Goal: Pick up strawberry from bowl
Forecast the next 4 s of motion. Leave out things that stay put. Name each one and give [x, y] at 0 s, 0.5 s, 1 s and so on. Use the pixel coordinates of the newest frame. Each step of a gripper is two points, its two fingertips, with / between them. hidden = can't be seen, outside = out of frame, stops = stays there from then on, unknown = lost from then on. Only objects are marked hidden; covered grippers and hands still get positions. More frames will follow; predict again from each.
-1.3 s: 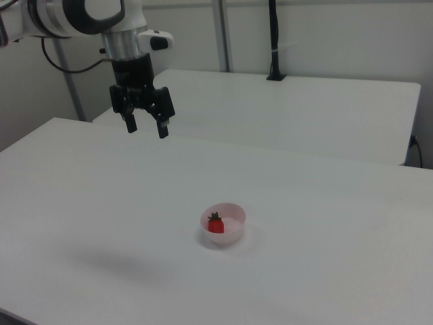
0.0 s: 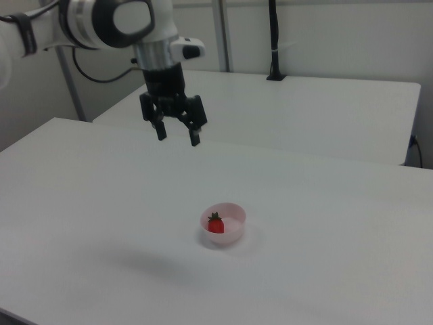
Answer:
red strawberry: [216, 224] [216, 224] [216, 224] [216, 224] [217, 221] [220, 215] [197, 211] [175, 207] [155, 203]
gripper: [195, 144]/[165, 139] [223, 175]/[194, 173] [230, 207]/[205, 204] [230, 221]/[209, 218] [229, 228]/[210, 225] [230, 217]/[216, 215] [186, 187]/[174, 184] [161, 201]/[150, 198] [162, 178]/[141, 176]

